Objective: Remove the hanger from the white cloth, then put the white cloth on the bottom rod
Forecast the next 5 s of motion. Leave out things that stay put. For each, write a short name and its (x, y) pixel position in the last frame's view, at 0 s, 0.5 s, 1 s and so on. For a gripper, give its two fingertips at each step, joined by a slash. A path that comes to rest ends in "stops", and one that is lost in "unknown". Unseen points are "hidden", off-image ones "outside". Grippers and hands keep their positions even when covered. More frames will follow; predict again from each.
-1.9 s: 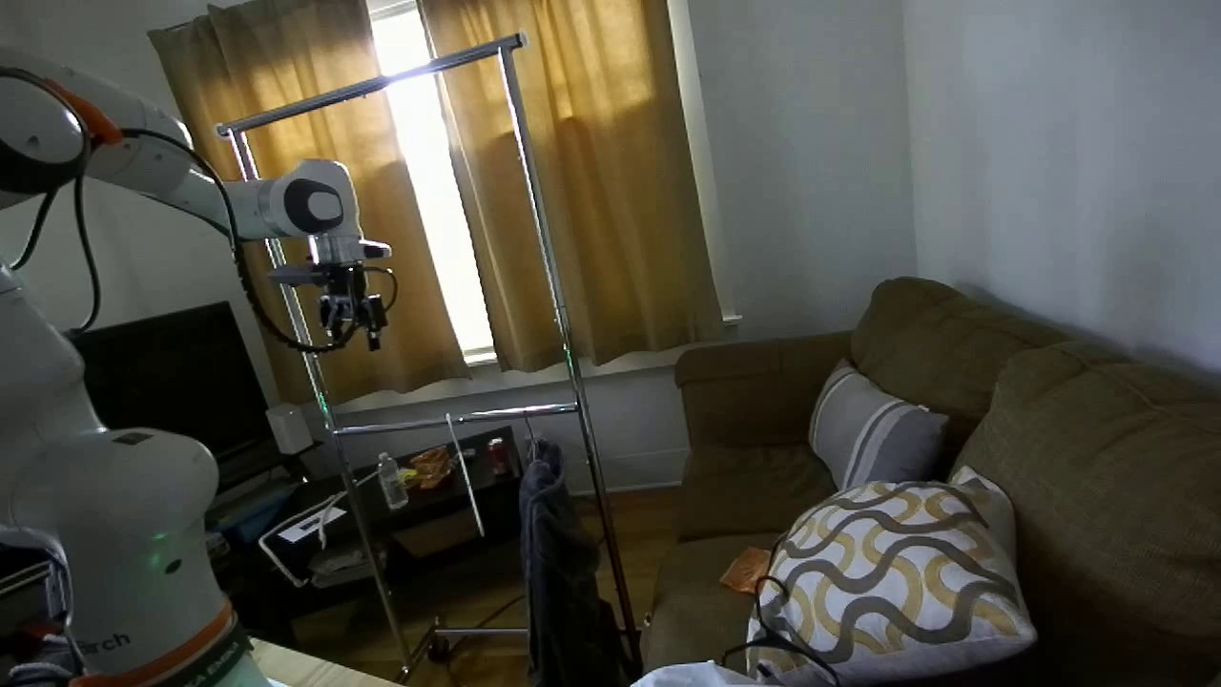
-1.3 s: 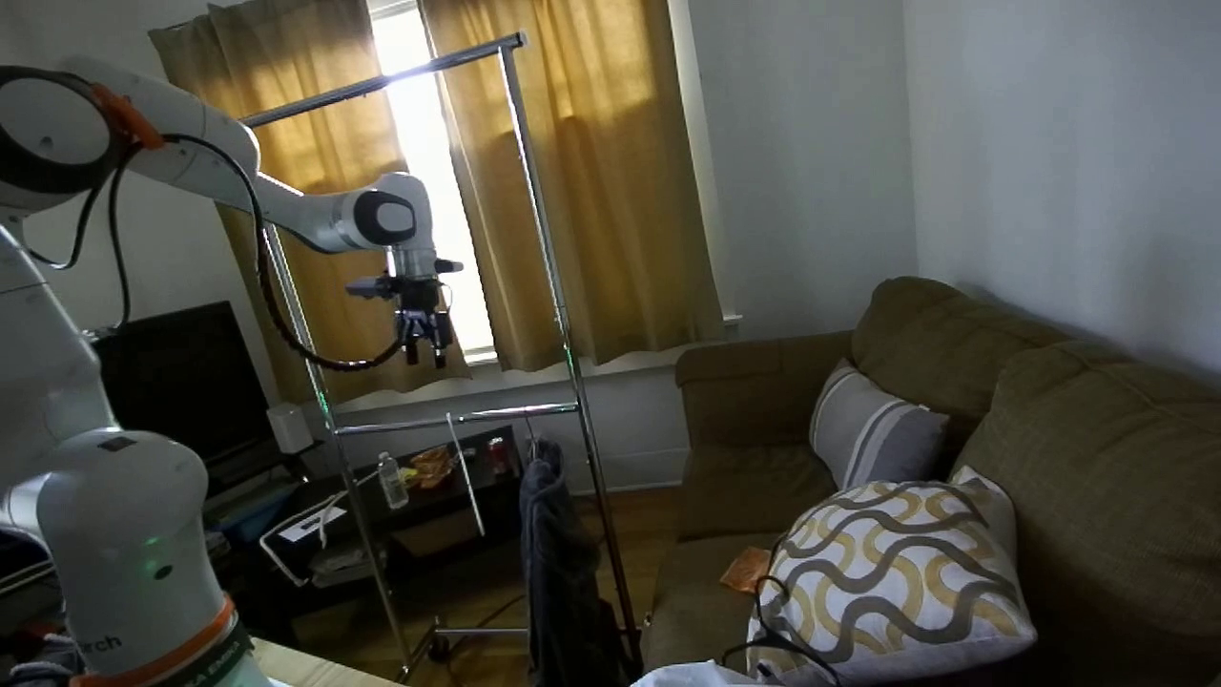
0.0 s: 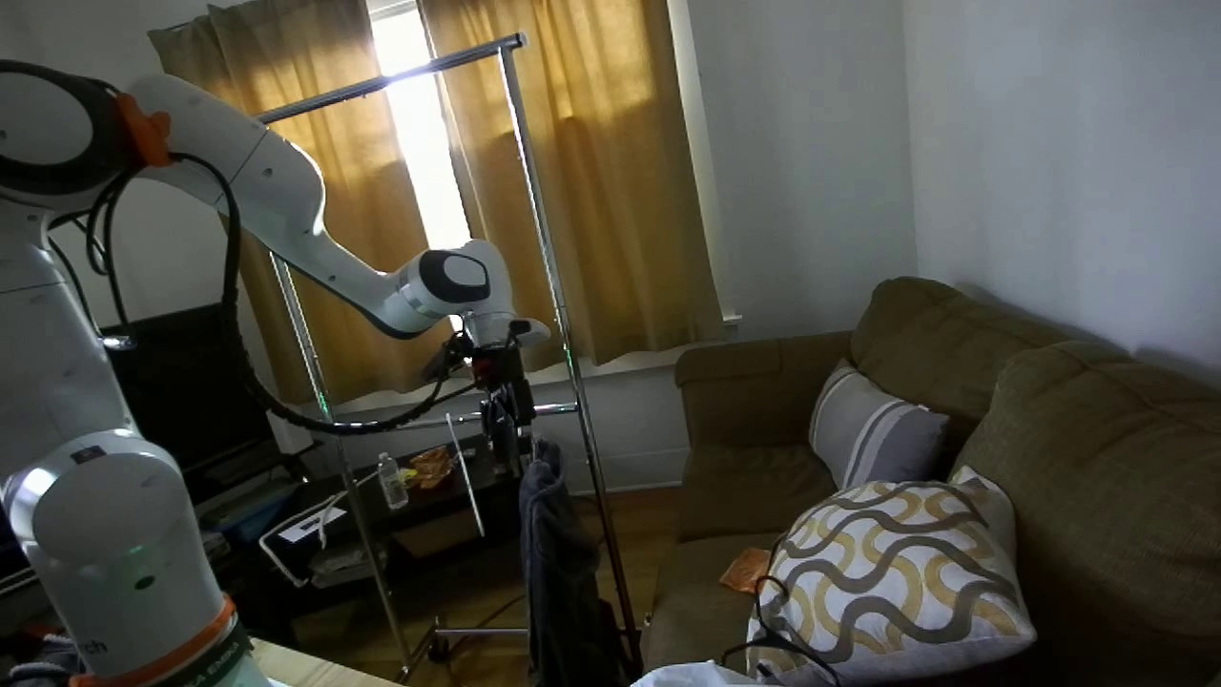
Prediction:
white cloth: (698, 679) (698, 679) (698, 679) (698, 679) (698, 679) (698, 679) (698, 679) (698, 679) (700, 677) (711, 666) (717, 641)
black hanger: (776, 651) (776, 651) (776, 651) (776, 651) (776, 651) (776, 651) (776, 651) (776, 651) (783, 646) (797, 630) (805, 600)
gripper: (528, 452)/(506, 462) (542, 457)/(519, 466) (593, 511)/(566, 511) (613, 558)/(590, 549) (622, 582)/(600, 574) (647, 623)/(622, 614) (660, 652)/(636, 644) (668, 685)/(646, 678) outside (689, 669)/(687, 669) (682, 607)/(680, 607)

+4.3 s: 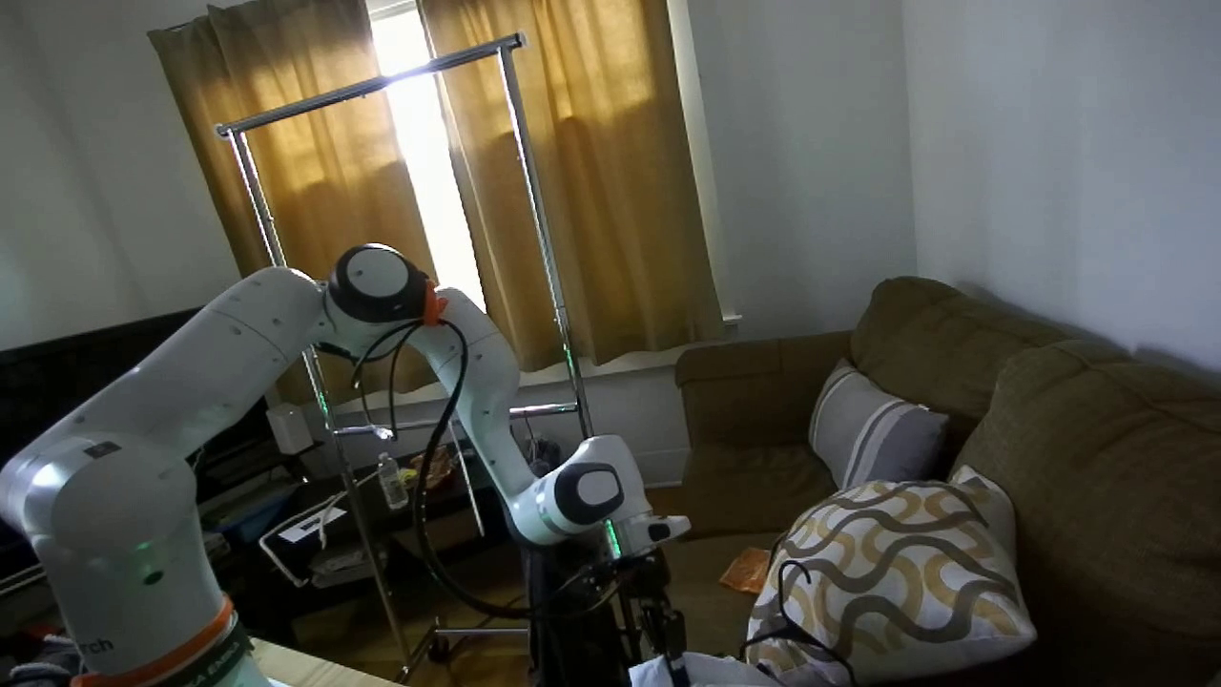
white cloth: (702, 674) (717, 655) (713, 626) (697, 594) (684, 549) (682, 554) (699, 627) (710, 648) stops
black hanger: (790, 641) (802, 616) (802, 582) (784, 539) (762, 469) (765, 490) (788, 618) (769, 627) stops
gripper: (683, 685)/(681, 684) (689, 639)/(687, 638) (671, 572)/(670, 572) (641, 506)/(639, 507) (618, 447)/(616, 447) (626, 448)/(625, 448) (635, 490)/(635, 490) (639, 533)/(638, 530) (639, 550)/(630, 537) (640, 548)/(629, 531) (633, 545)/(618, 529)

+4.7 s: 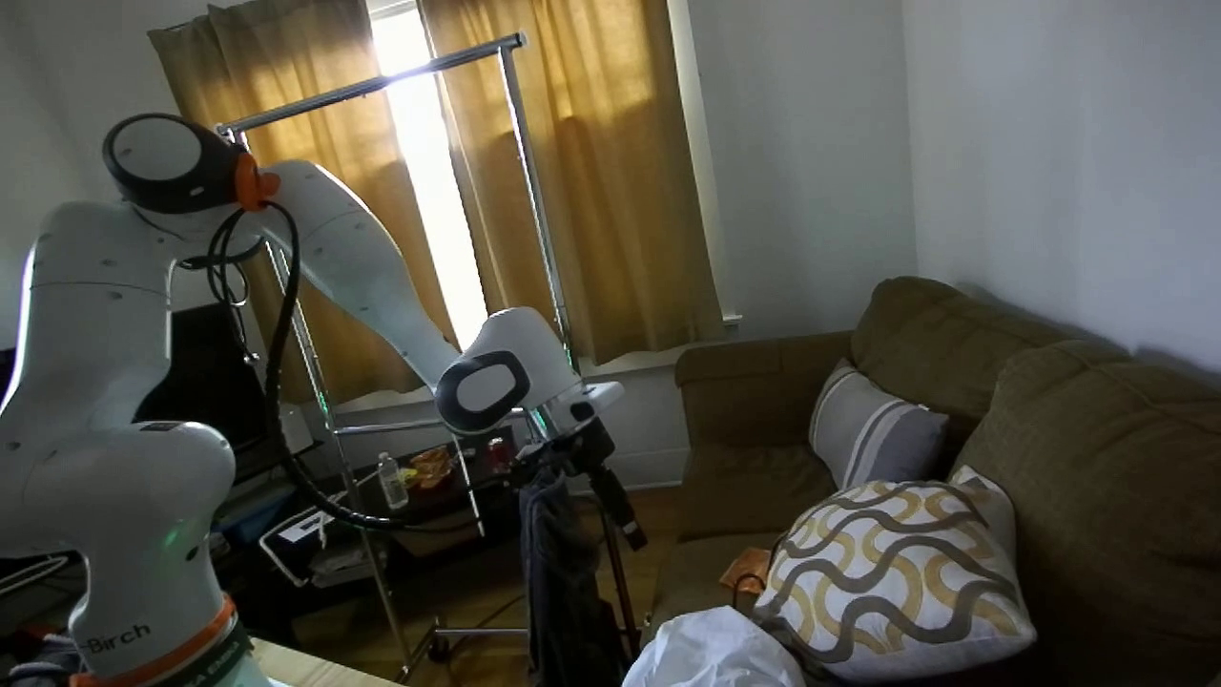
white cloth: (714, 655) (714, 655) (714, 655) (714, 655) (714, 655) (716, 656) (720, 650) (722, 632) (714, 609) (699, 571) (702, 547)
black hanger: (763, 630) (763, 630) (763, 630) (763, 630) (763, 630) (763, 630) (763, 631) (764, 638) (748, 653) (691, 663) hidden
gripper: (640, 545)/(628, 528) (634, 555)/(617, 540) (666, 596)/(645, 581) (683, 616)/(660, 602) (691, 634)/(669, 619) (696, 647)/(686, 640) (706, 629)/(705, 628) (716, 578)/(714, 577) (705, 526)/(703, 525) (678, 468)/(676, 468) (677, 427)/(675, 426)

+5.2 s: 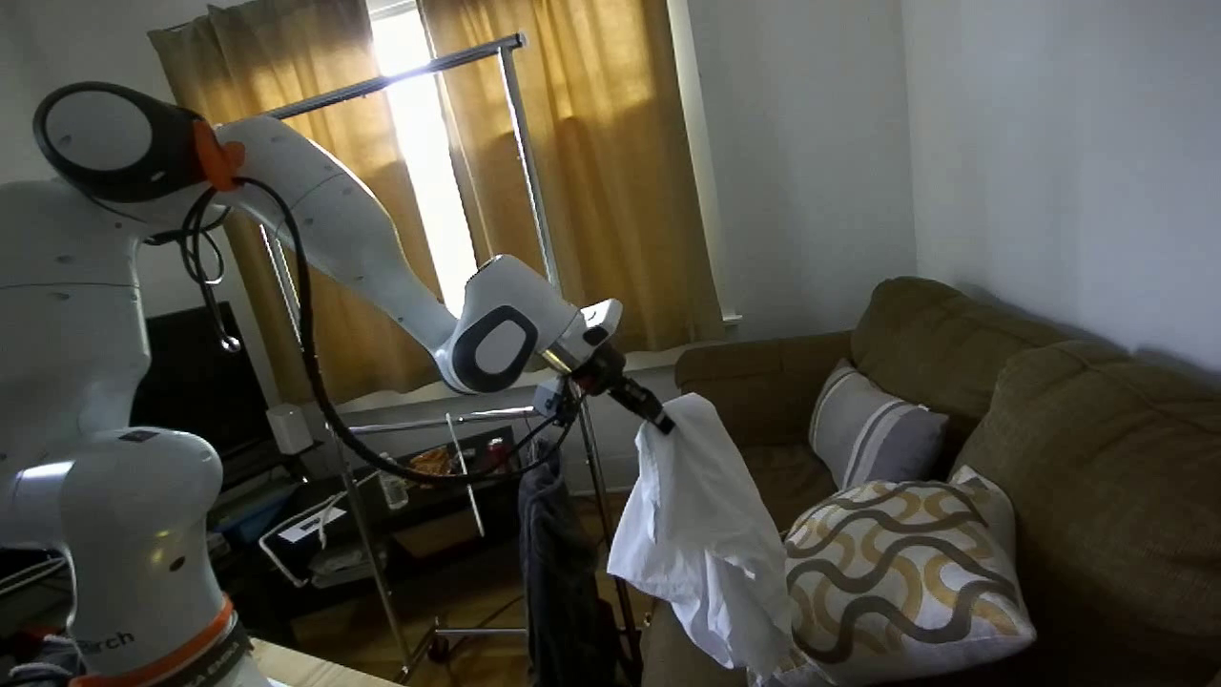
white cloth: (704, 538) (650, 541) (595, 544) (592, 532) (587, 513) (574, 478) (555, 456) (535, 433) (512, 409) (471, 392) (440, 395)
gripper: (668, 428)/(667, 428) (612, 451)/(610, 450) (580, 452)/(578, 451) (580, 452)/(578, 451) (552, 425)/(551, 425) (554, 401)/(552, 401) (549, 372)/(547, 372) (503, 340)/(501, 340) (486, 323)/(484, 323) (436, 313)/(434, 313) (419, 312)/(416, 312)

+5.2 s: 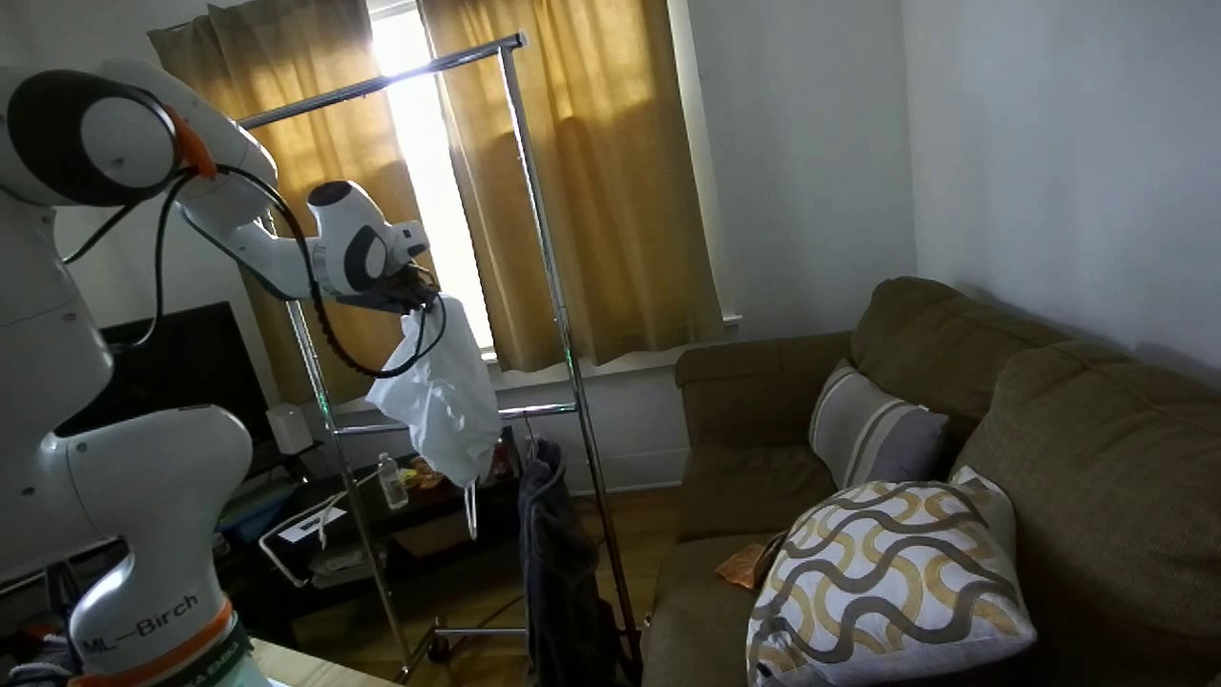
white cloth: (441, 393) (462, 388) (476, 402) (484, 410) (483, 410) (486, 414) (490, 416) (492, 428) (492, 437) stops
gripper: (431, 309)/(429, 308) (444, 306)/(442, 306) (474, 322)/(472, 322) (492, 331)/(490, 331) (492, 329)/(490, 329) (497, 337)/(495, 338) (506, 339)/(504, 340) (516, 365)/(514, 365) (520, 384)/(518, 385) (523, 405)/(521, 405) (532, 403)/(516, 408)

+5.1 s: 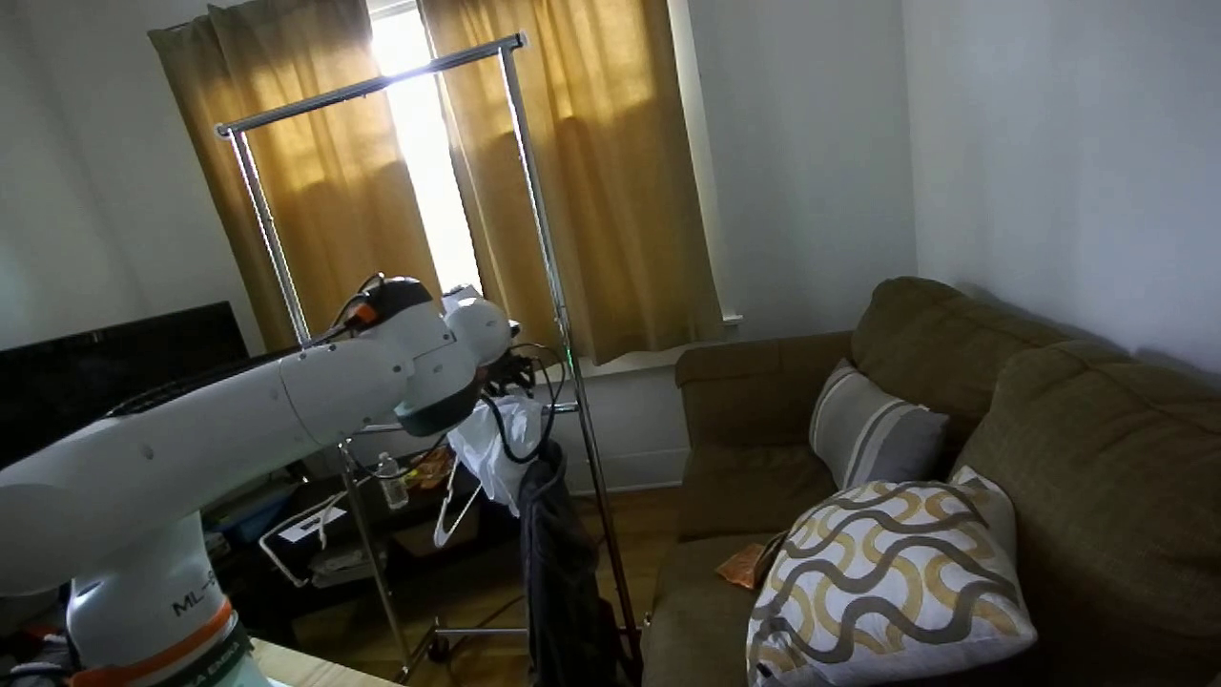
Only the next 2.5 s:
gripper: (533, 400)/(514, 406) (529, 374)/(498, 381) (515, 348)/(484, 356) (498, 331)/(467, 341) (494, 318)/(460, 329) (490, 309)/(455, 321)

